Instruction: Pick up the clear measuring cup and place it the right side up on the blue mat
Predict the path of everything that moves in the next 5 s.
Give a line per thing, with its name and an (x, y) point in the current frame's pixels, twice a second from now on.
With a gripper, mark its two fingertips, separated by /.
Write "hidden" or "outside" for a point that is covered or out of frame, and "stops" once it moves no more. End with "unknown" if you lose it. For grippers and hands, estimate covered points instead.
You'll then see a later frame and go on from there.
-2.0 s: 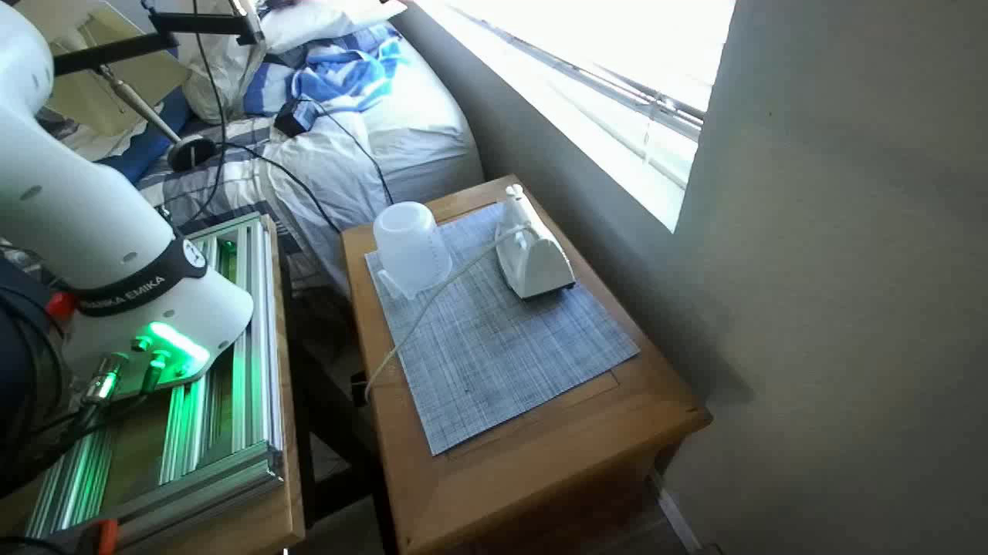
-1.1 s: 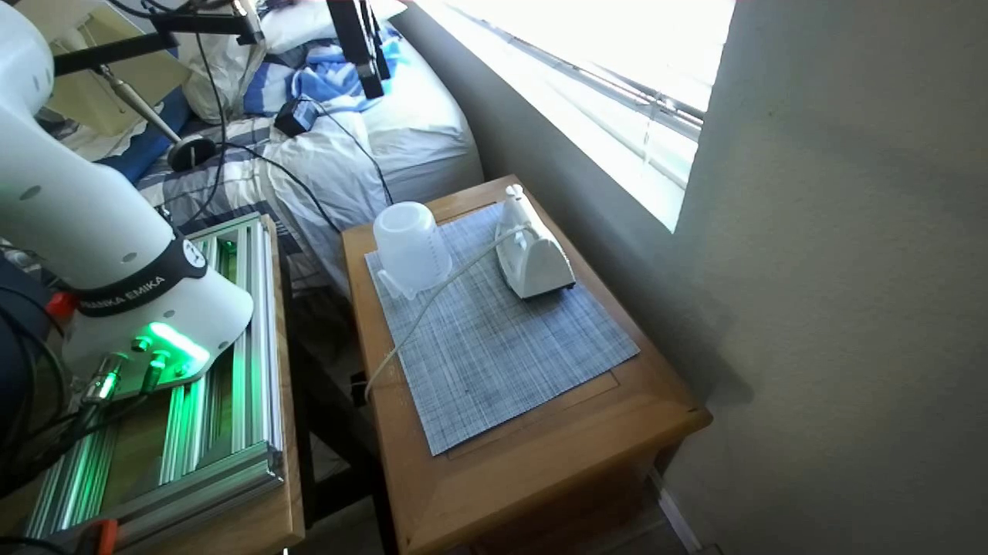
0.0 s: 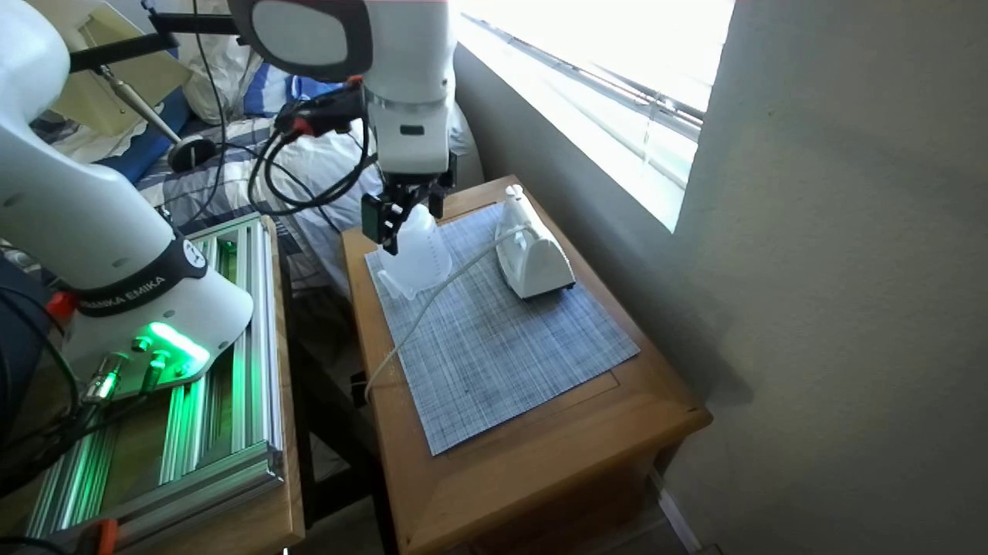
gripper: (393, 250)/(434, 218) (394, 274)/(440, 247) (389, 276)/(436, 250) (376, 278)/(420, 257) (370, 286)/(416, 265) (366, 288)/(411, 270) (376, 286)/(404, 278) (388, 284)/(421, 275) (399, 278)/(441, 268) (422, 268)/(465, 258) (417, 267)/(466, 256)

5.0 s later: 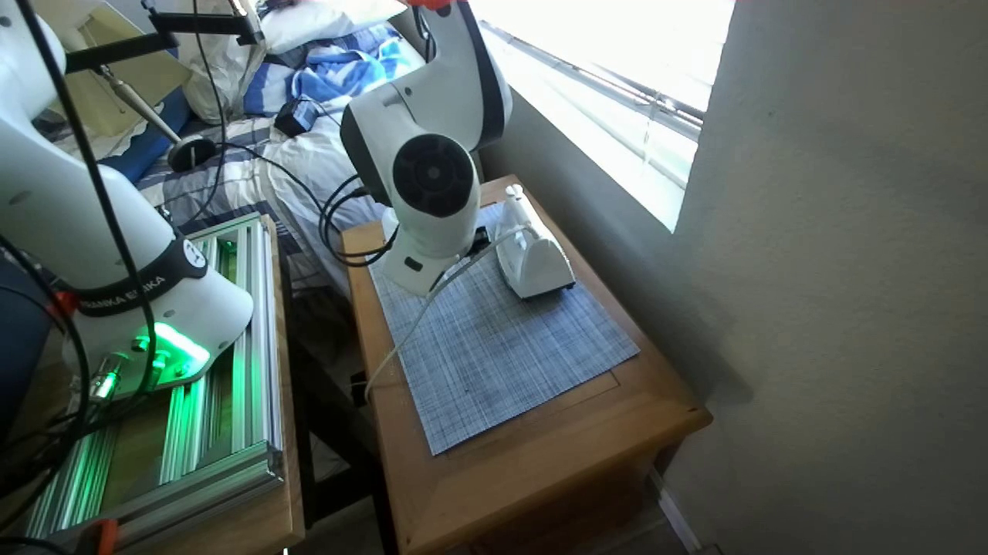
clear measuring cup: (412, 250) (412, 250) hidden hidden (415, 250) (417, 250) (417, 250) (417, 247) (419, 243) (429, 241) (443, 242)
gripper: (417, 267)/(466, 256) (404, 281)/(453, 273) (405, 283)/(449, 274) (419, 282)/(450, 276) (420, 280)/(457, 272) (431, 277)/(451, 273) (436, 277)/(449, 274) (438, 270)/(452, 266) (437, 263)/(452, 260) (444, 259)/(459, 255) (455, 256)/(470, 252)

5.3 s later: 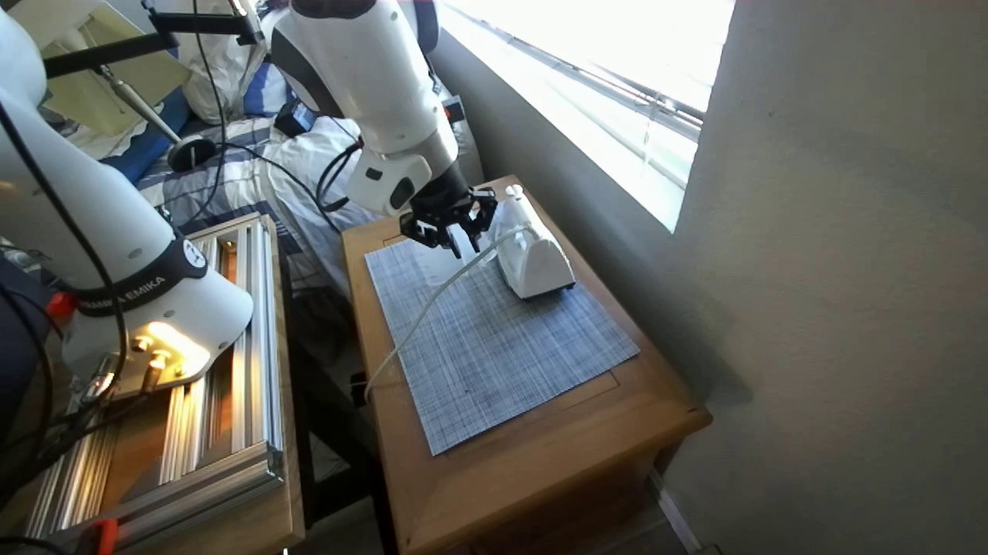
clear measuring cup: (451, 242) (459, 242) (466, 239) (465, 243) (451, 247) (436, 240) (423, 231) (425, 233) (433, 240) (443, 248) (449, 248)
gripper: (460, 253)/(475, 248) (467, 250)/(482, 244) (475, 245)/(490, 237) (472, 245)/(487, 238) (457, 246)/(472, 239) (438, 226)/(453, 218) (415, 211)/(431, 202) (418, 209)/(434, 199) (431, 229)/(446, 220) (441, 234)/(457, 226) (452, 240)/(468, 232)

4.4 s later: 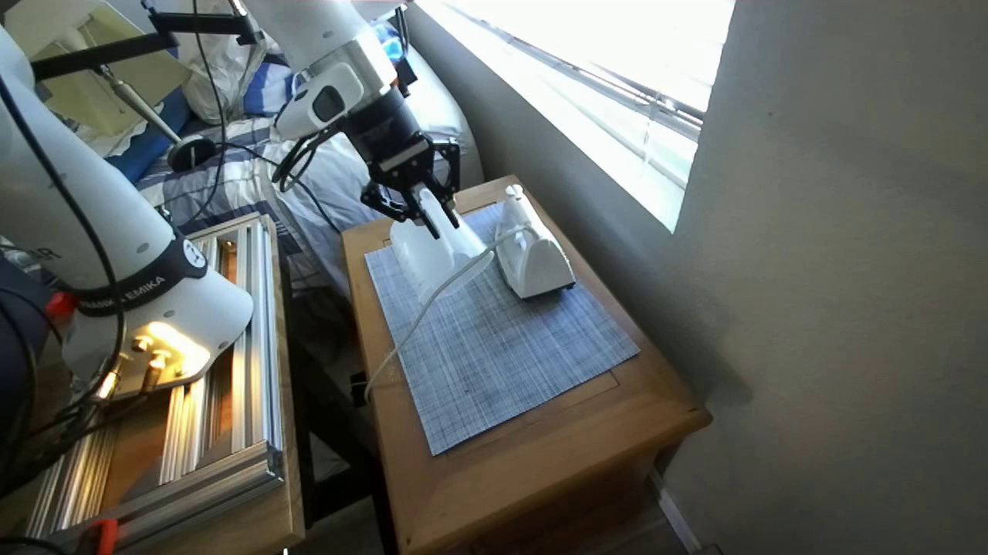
gripper: (439, 234)/(455, 225) (450, 239)/(466, 231) (446, 249)/(477, 233) (431, 252)/(487, 223) (428, 265)/(482, 234) (422, 265)/(467, 227) (441, 251)/(473, 205) (443, 243)/(465, 195) (441, 237)/(454, 188) (445, 250)/(445, 199) (449, 254)/(440, 204)

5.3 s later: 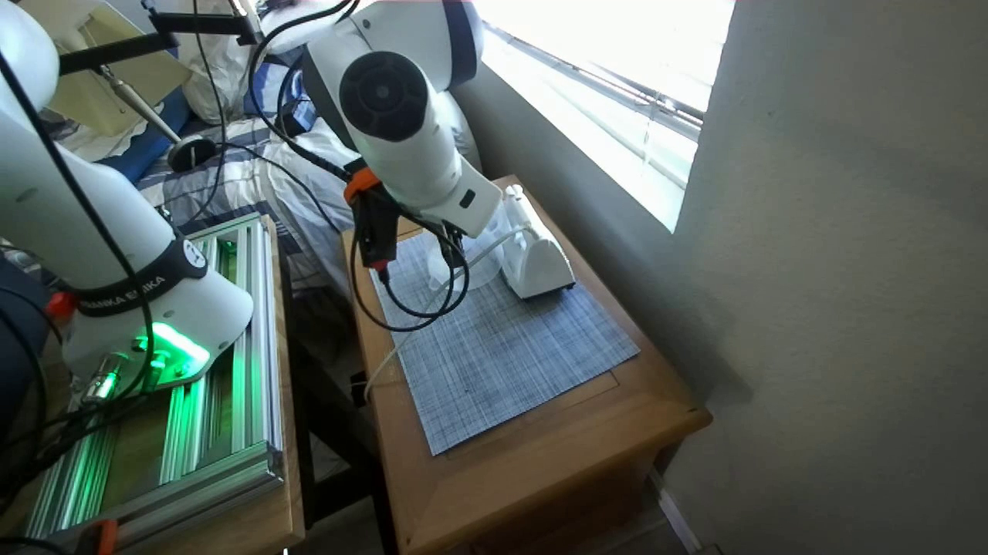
clear measuring cup: (460, 247) (459, 247) (459, 242) (456, 240) (450, 247) (437, 259) (422, 267) stops
gripper: (455, 255)/(443, 207) (462, 245)/(451, 212) (456, 221)/(452, 211) (448, 216)/(447, 212) (436, 225)/(435, 222) (433, 238)/(433, 235) (425, 254)/(424, 241) (424, 271)/(424, 239) (433, 271)/(430, 236) (444, 256)/(431, 222) (456, 247)/(436, 216)

